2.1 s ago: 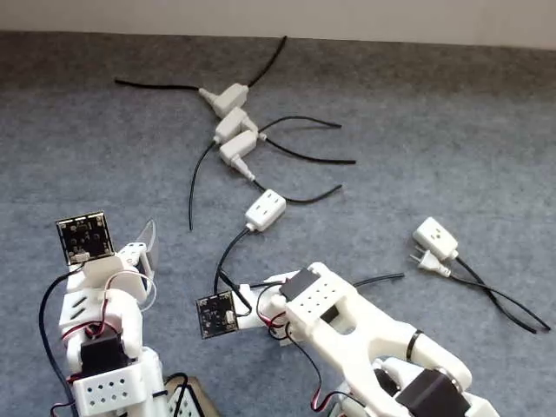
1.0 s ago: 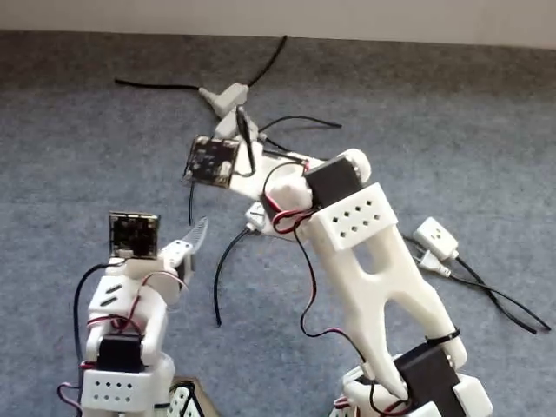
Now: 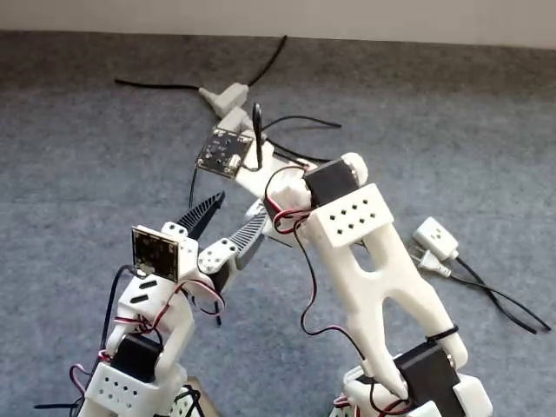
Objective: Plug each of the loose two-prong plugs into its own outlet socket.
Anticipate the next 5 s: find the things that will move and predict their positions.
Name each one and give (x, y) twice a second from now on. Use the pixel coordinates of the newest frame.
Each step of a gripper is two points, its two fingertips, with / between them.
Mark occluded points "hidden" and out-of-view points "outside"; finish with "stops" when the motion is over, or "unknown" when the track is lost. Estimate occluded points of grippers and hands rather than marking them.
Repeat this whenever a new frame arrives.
white two-prong plug: hidden (270, 213) (265, 218) (259, 220) (260, 219) (263, 227) (259, 241) (250, 255) (232, 260) (236, 269) (241, 270)
left gripper: (224, 191)/(268, 209) (215, 187)/(263, 199) (209, 187)/(256, 197) (206, 188)/(253, 198) (208, 190)/(254, 199) (194, 188)/(242, 195) (174, 184)/(221, 188) (155, 182)/(202, 182) (155, 182)/(202, 182) (146, 182)/(193, 181) (151, 182)/(200, 182)
right gripper: (279, 226)/(285, 214) (279, 220)/(285, 208) (273, 223)/(279, 211) (266, 226)/(273, 214) (266, 226)/(277, 211) (271, 233)/(294, 209) (277, 243)/(307, 212) (281, 250)/(314, 217) (242, 268)/(279, 239) (231, 268)/(267, 239) (227, 259)/(269, 242)

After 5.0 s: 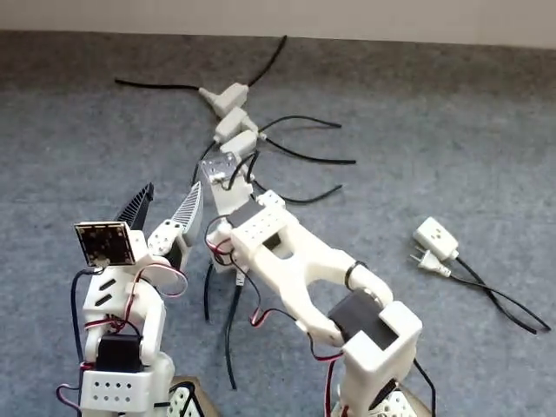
white two-prong plug: (241, 270) (241, 271) (241, 271) (242, 270) (243, 268) (243, 265) hidden hidden hidden hidden (270, 212)
left gripper: (151, 182)/(200, 182) (155, 182)/(202, 182) (133, 182)/(181, 177) (129, 183)/(177, 176) (129, 183)/(178, 176) (136, 183)/(183, 178) (163, 184)/(209, 188) (191, 186)/(235, 198) (204, 186)/(248, 200) (208, 186)/(254, 199) (211, 185)/(260, 197)
right gripper: (227, 259)/(269, 242) (226, 259)/(268, 244) (224, 265)/(266, 259) (228, 266)/(261, 266) (232, 264)/(256, 266) (236, 258)/(251, 260) (240, 248)/(253, 244) (244, 237)/(254, 227) (252, 230)/(261, 218) (263, 226)/(271, 214) (273, 222)/(281, 209)

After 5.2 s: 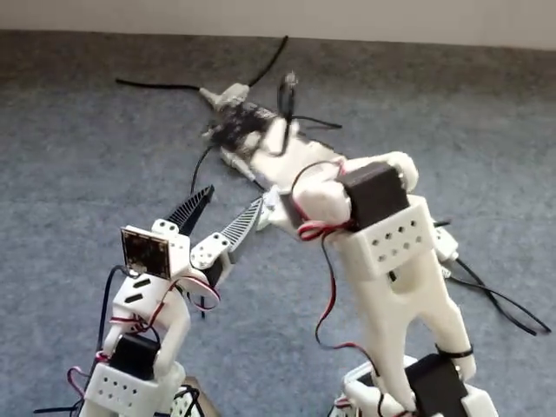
white two-prong plug: (270, 212) (267, 222) (263, 223) (270, 213) (280, 223) (292, 265) (295, 274) hidden hidden hidden (281, 250)
left gripper: (213, 185)/(262, 196) (212, 185)/(261, 196) (208, 183)/(255, 195) (195, 182)/(242, 191) (185, 182)/(233, 187) (181, 182)/(229, 187) stops
right gripper: (277, 221)/(285, 208) (273, 229)/(281, 216) (269, 230)/(277, 217) (277, 224)/(292, 206) (285, 234)/(306, 212) (293, 269)/(320, 241) (293, 277)/(322, 250) (293, 282)/(318, 257) (295, 285)/(311, 267) (296, 284)/(305, 272) (285, 257)/(294, 245)

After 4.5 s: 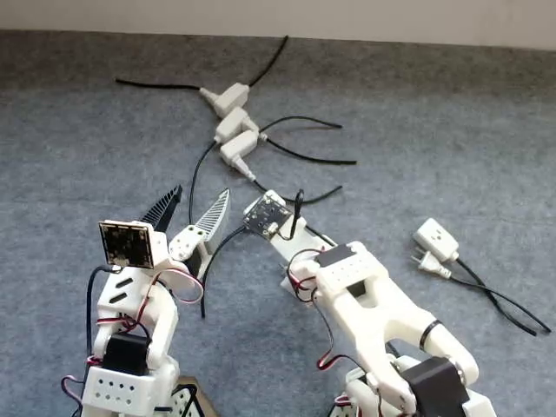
white two-prong plug: hidden (281, 250) hidden (240, 253) (237, 258) (231, 266) hidden hidden hidden hidden (241, 265)
left gripper: (181, 184)/(228, 189) (181, 185)/(228, 189) (205, 190)/(248, 205) (201, 190)/(244, 204) (186, 204)/(230, 214) (162, 230)/(210, 231) (205, 260)/(241, 285) (221, 261)/(244, 285) (224, 260)/(236, 276) (229, 259)/(238, 273) (236, 258)/(242, 271)
right gripper: (296, 284)/(305, 272) (285, 257)/(294, 245) (248, 262)/(255, 249) (244, 260)/(252, 247) (255, 261)/(263, 248) (273, 262)/(284, 250) (279, 264)/(288, 252) (275, 266)/(284, 254) (275, 267)/(283, 255) (277, 266)/(285, 254) (279, 265)/(288, 253)

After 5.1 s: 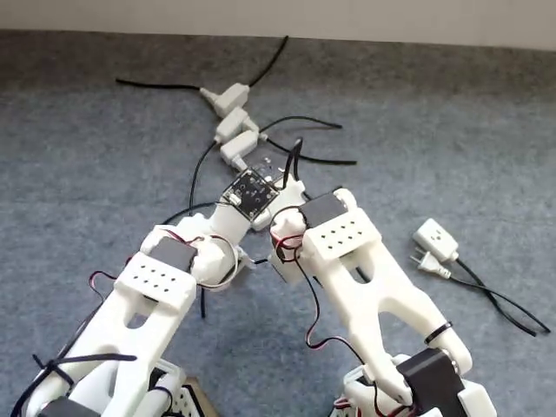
white two-prong plug: (241, 265) (235, 268) (240, 266) (243, 265) hidden hidden hidden hidden hidden (156, 183) (168, 205)
left gripper: (237, 258)/(243, 271) (232, 261)/(239, 274) (236, 259)/(243, 272) (240, 258)/(247, 271) (241, 242)/(248, 255) (241, 237)/(248, 249) (241, 232)/(248, 243) (212, 213)/(220, 219) (175, 190)/(185, 191) (150, 177)/(161, 174) (165, 195)/(175, 195)
right gripper: (280, 265)/(288, 253) (277, 266)/(286, 254) (281, 264)/(291, 252) (282, 263)/(305, 243) (281, 262)/(313, 239) (289, 246)/(324, 224) (296, 230)/(336, 209) (311, 226)/(352, 210) (328, 226)/(370, 215) (339, 227)/(382, 220) (330, 232)/(373, 223)

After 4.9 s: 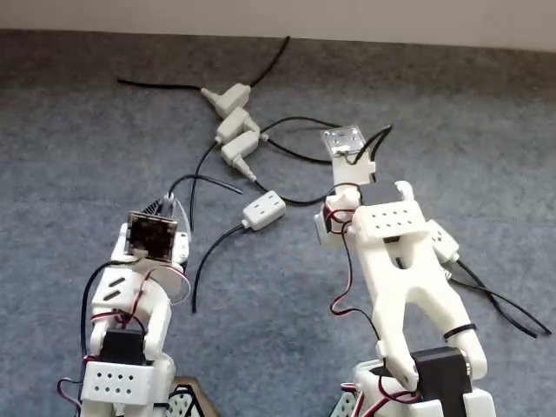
white two-prong plug: (168, 207) (171, 200) (204, 191) (237, 182) (239, 189) (247, 194) (245, 192) (251, 195) (258, 197) (226, 181) (209, 173)
left gripper: (164, 197)/(175, 196) (169, 188)/(178, 189) (201, 186)/(207, 182) (234, 184)/(236, 175) (235, 190)/(237, 182) (242, 194)/(245, 185) (242, 195)/(245, 186) (248, 200)/(252, 191) (255, 204)/(260, 197) (222, 190)/(227, 183) (203, 180)/(210, 173)
right gripper: (330, 233)/(373, 223) (329, 230)/(372, 221) (308, 237)/(349, 223) (287, 244)/(326, 225) (285, 236)/(324, 218) (281, 226)/(320, 207) (274, 213)/(313, 196) (277, 210)/(316, 194) (284, 210)/(323, 194) (349, 210)/(390, 206) (363, 233)/(405, 231)

